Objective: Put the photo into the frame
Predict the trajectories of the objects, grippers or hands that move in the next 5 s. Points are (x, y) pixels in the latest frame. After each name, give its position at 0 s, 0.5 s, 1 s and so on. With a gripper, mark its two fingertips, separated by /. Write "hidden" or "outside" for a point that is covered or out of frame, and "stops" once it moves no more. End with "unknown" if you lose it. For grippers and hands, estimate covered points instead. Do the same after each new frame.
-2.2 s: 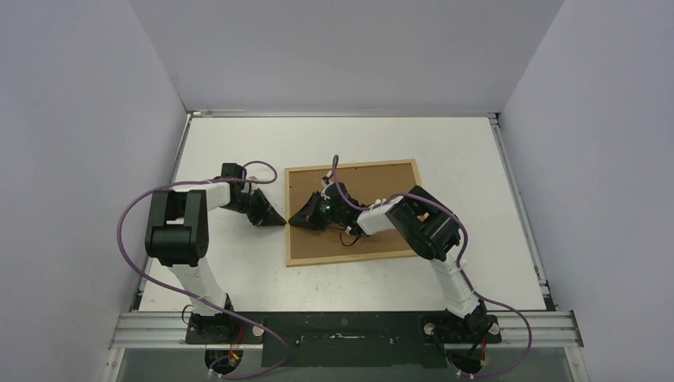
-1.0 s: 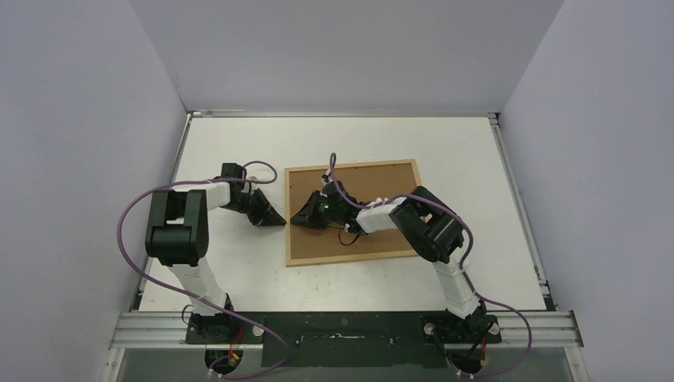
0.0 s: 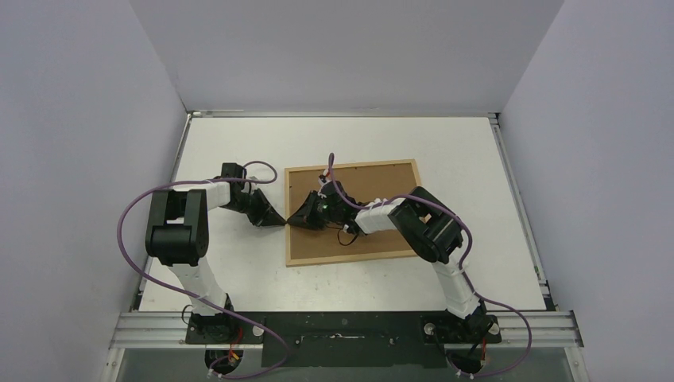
robot's left gripper: (284, 224)/(285, 222) (284, 224)/(285, 222) (284, 224)/(285, 222) (284, 224)/(285, 222) (284, 224)/(285, 222) (284, 224)/(285, 222) (282, 226)/(286, 221) (276, 225)/(291, 213) (287, 213)/(300, 204) (288, 185)/(301, 179) (312, 161)/(325, 157)
robot's right gripper: (288, 221)/(289, 222) (287, 221)/(289, 222) (288, 222)/(289, 222) (288, 221)/(289, 222) (289, 221)/(290, 222) (291, 221)/(294, 222) (311, 197)/(320, 202) (408, 176)/(432, 190) (408, 205)/(430, 219) (395, 238)/(411, 245) (358, 265)/(385, 270)

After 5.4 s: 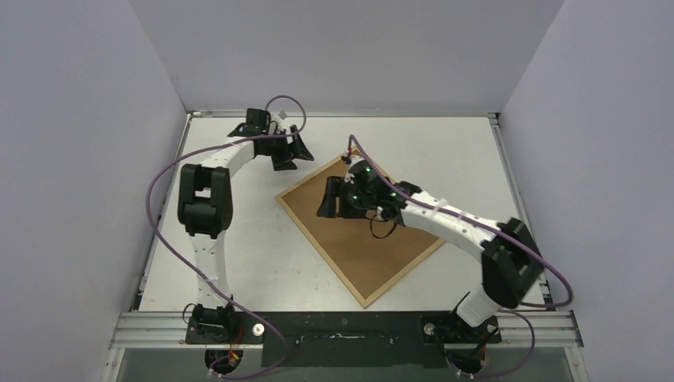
robot's left gripper: (296, 166)/(312, 158) (276, 203)/(285, 198) (275, 210)/(283, 206) stops
robot's right gripper: (318, 214)/(337, 214) (290, 218)/(292, 219) (294, 214)/(296, 215) (295, 213)/(297, 214) (294, 213)/(297, 214) (296, 214)/(297, 215) (295, 212)/(296, 213) (295, 215)/(296, 216) stops

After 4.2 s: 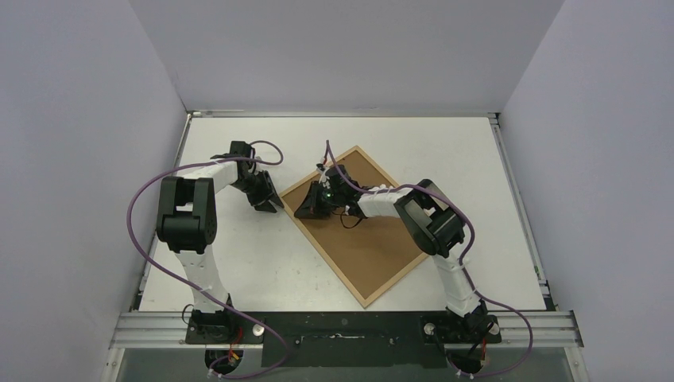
robot's left gripper: (276, 211)/(283, 206) (276, 211)/(283, 206) (277, 211)/(284, 207) (278, 211)/(284, 206) (278, 210)/(292, 199) (288, 207)/(297, 198) (294, 183)/(301, 175) (287, 180)/(302, 169) (285, 225)/(292, 218) (298, 231)/(302, 227) (298, 230)/(301, 228)
robot's right gripper: (296, 214)/(298, 215) (297, 215)/(299, 215) (300, 215)/(302, 215) (305, 214)/(306, 214) (361, 156)/(377, 164) (414, 185)/(433, 199) (400, 205)/(418, 219) (394, 189)/(415, 200) (315, 199)/(319, 201) (293, 200)/(296, 202) (294, 210)/(298, 213)

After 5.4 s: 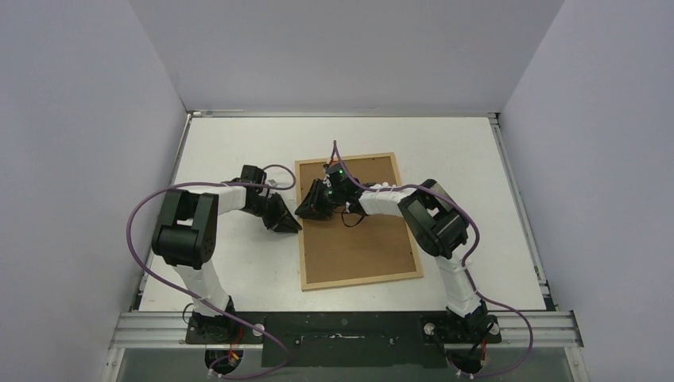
robot's right gripper: (296, 213)/(301, 216) (299, 214)/(302, 216) (303, 213)/(308, 215) (304, 214)/(306, 215) (299, 210)/(301, 211) (300, 215)/(302, 216) (301, 215)/(302, 216) (299, 214)/(303, 217) (300, 214)/(306, 217) (305, 213)/(314, 215) (308, 229)/(313, 230)

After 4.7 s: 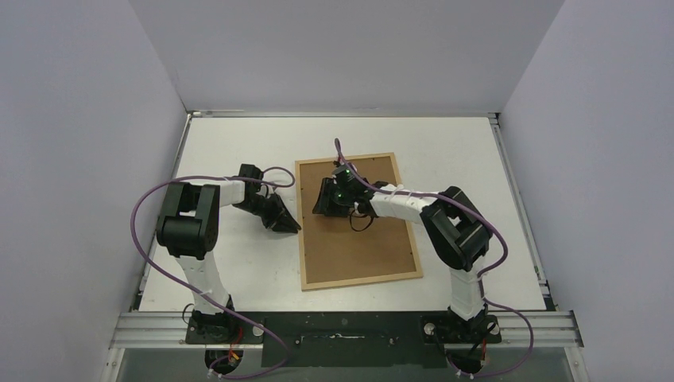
robot's right gripper: (314, 212)/(324, 214) (302, 246)/(305, 246) (301, 254)/(305, 254) stops

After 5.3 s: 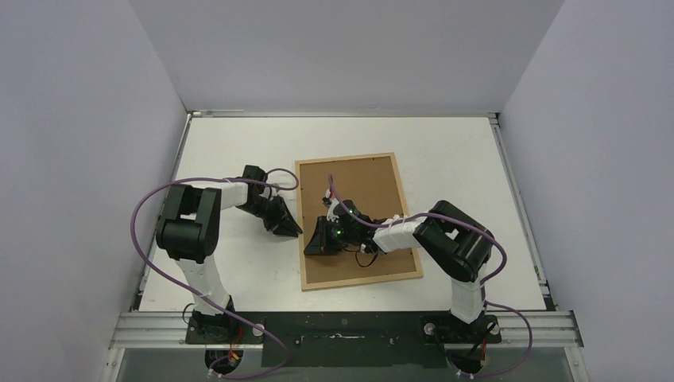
robot's right gripper: (305, 252)/(308, 252) (306, 253)/(307, 253) (303, 254)/(305, 254) (303, 254)/(305, 254) (306, 253)/(308, 253) (320, 243)/(328, 243) (306, 250)/(308, 250) (303, 247)/(305, 248) (304, 253)/(307, 253) stops

